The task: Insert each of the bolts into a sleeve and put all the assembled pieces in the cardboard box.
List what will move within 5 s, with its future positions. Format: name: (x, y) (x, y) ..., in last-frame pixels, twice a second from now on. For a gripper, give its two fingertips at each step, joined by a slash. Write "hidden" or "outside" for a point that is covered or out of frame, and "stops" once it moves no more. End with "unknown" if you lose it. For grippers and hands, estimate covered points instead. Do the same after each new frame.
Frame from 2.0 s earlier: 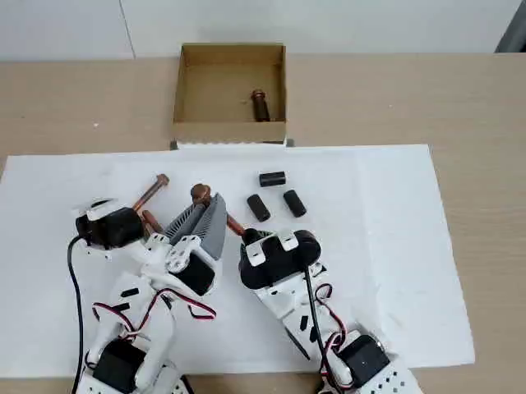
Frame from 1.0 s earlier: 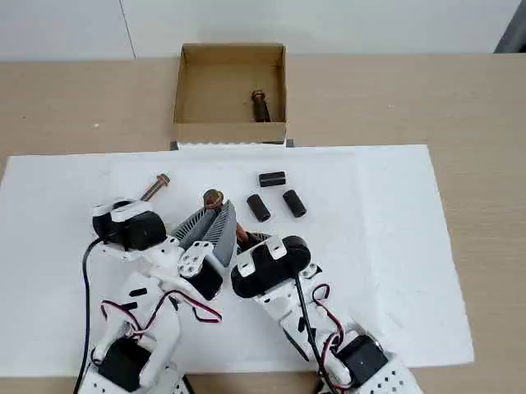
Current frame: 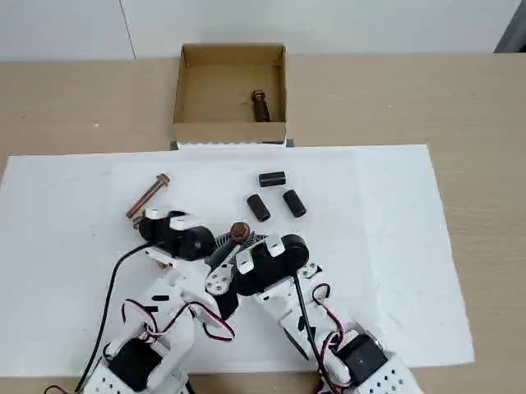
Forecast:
copper bolt: (253, 249) (254, 249) (254, 250) (256, 254) (267, 250) hidden hidden hidden hidden hidden hidden
black sleeve: (251, 246) (252, 246) (252, 246) hidden (265, 247) hidden hidden hidden hidden (244, 97) hidden
left gripper: (235, 234)/(253, 234) (235, 231)/(253, 238) (233, 226)/(254, 238) (225, 210)/(264, 223) (188, 199)/(198, 202) (156, 211)/(167, 213) (156, 218)/(166, 219) stops
right gripper: (240, 248)/(256, 235) (240, 248)/(256, 235) (241, 248)/(256, 235) (240, 250)/(256, 236) (255, 244)/(272, 232) (272, 234)/(290, 226) (284, 204)/(302, 197) (270, 133)/(287, 127) (251, 89)/(267, 79) (236, 103)/(249, 91) (232, 110)/(250, 87)

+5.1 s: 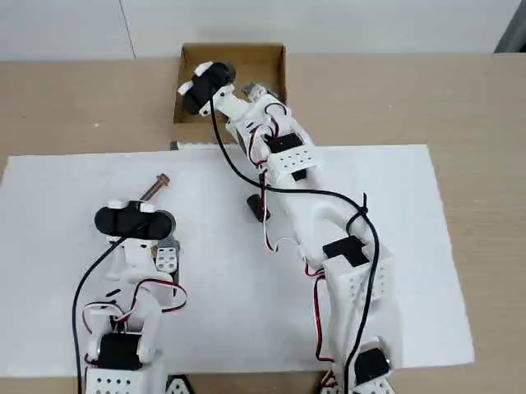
right gripper: (231, 112)/(251, 85) (242, 109)/(265, 89) (255, 129)/(278, 114) (275, 180)/(298, 167) (277, 189)/(302, 176) (279, 199)/(305, 186) (282, 208)/(307, 195) (286, 209)/(305, 197) (293, 204)/(311, 195) (330, 215)/(348, 211) (372, 234)/(390, 235)

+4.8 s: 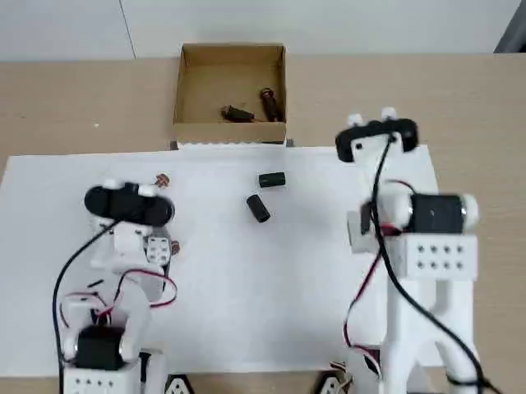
left gripper: (152, 220)/(162, 222) (147, 197)/(157, 200) (121, 192)/(133, 197) (116, 183)/(138, 195) (122, 181)/(149, 198) (128, 178)/(150, 191) (132, 172)/(154, 183) (143, 181)/(161, 194) (149, 183)/(162, 194) (149, 166)/(161, 176) (149, 144)/(161, 152)
right gripper: (362, 229)/(380, 229) (388, 241)/(406, 243) (395, 251)/(414, 254) stops

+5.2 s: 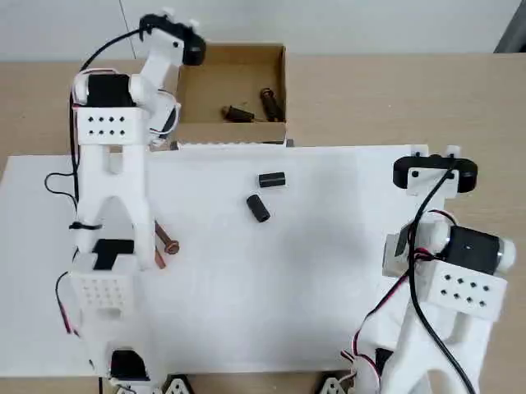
copper bolt: hidden (145, 197) (154, 192) (164, 196) (184, 215) (199, 224) (201, 216) (210, 225) (216, 228) (226, 236) (240, 256)
black sleeve: hidden (389, 242) (384, 231) hidden (272, 235) (261, 243) (245, 254) (244, 254) (244, 254) (243, 254) hidden
left gripper: (149, 135)/(160, 143) (146, 159)/(159, 166) (148, 180)/(163, 183) (151, 185)/(168, 184) (167, 199)/(184, 195) (178, 209)/(196, 202) (177, 204)/(195, 194) (187, 210)/(205, 201) (194, 210)/(212, 204) (205, 219)/(223, 215) (216, 238)/(240, 237)
right gripper: (396, 253)/(415, 256) (385, 247)/(405, 249) (373, 233)/(394, 232) (330, 224)/(349, 219) (278, 233)/(296, 224) (251, 247)/(268, 235) (234, 259)/(251, 245) stops

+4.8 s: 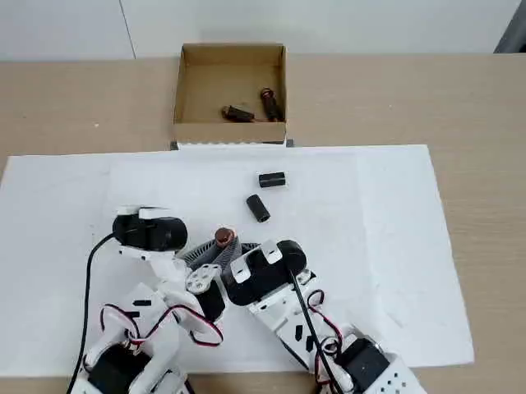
copper bolt: (238, 254) (243, 258) (247, 261) (254, 258) hidden (339, 222) hidden (301, 94) hidden hidden hidden
black sleeve: hidden hidden hidden (251, 254) hidden (335, 216) hidden (302, 102) hidden (258, 81) hidden
left gripper: (219, 240)/(237, 236) (213, 234)/(246, 237) (207, 229)/(256, 238) (178, 214)/(199, 215) (143, 212)/(153, 214) (149, 219)/(158, 220) stops
right gripper: (232, 259)/(248, 245) (232, 259)/(249, 245) (233, 259)/(249, 245) (250, 249)/(268, 237) (304, 226)/(323, 219) (319, 204)/(340, 200) (310, 156)/(330, 153) (287, 99)/(305, 95) (261, 86)/(277, 77) (250, 87)/(266, 74) (246, 89)/(270, 68)

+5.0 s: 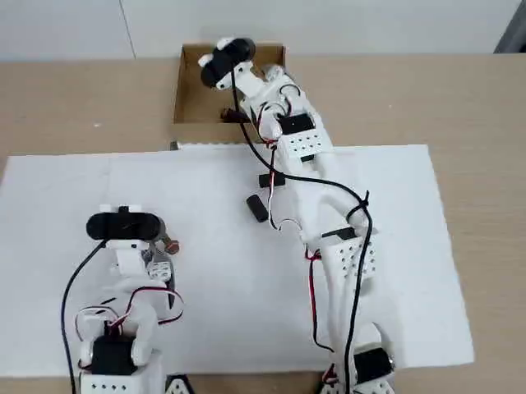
left gripper: (150, 222)/(159, 224) (150, 222)/(159, 224) (150, 222)/(159, 224) (150, 222)/(159, 224) (150, 222)/(159, 224) (150, 222)/(159, 224) (150, 222)/(159, 224) (150, 222)/(159, 224) (150, 222)/(159, 224) (150, 222)/(159, 224) (127, 225)/(138, 225)
right gripper: (246, 89)/(270, 68) (252, 85)/(276, 71) (259, 109)/(283, 95) (265, 135)/(290, 122) (262, 174)/(287, 161) (255, 204)/(279, 188) (251, 209)/(274, 193) (246, 213)/(269, 198) (249, 210)/(267, 200) (251, 204)/(268, 194) (282, 216)/(300, 208)

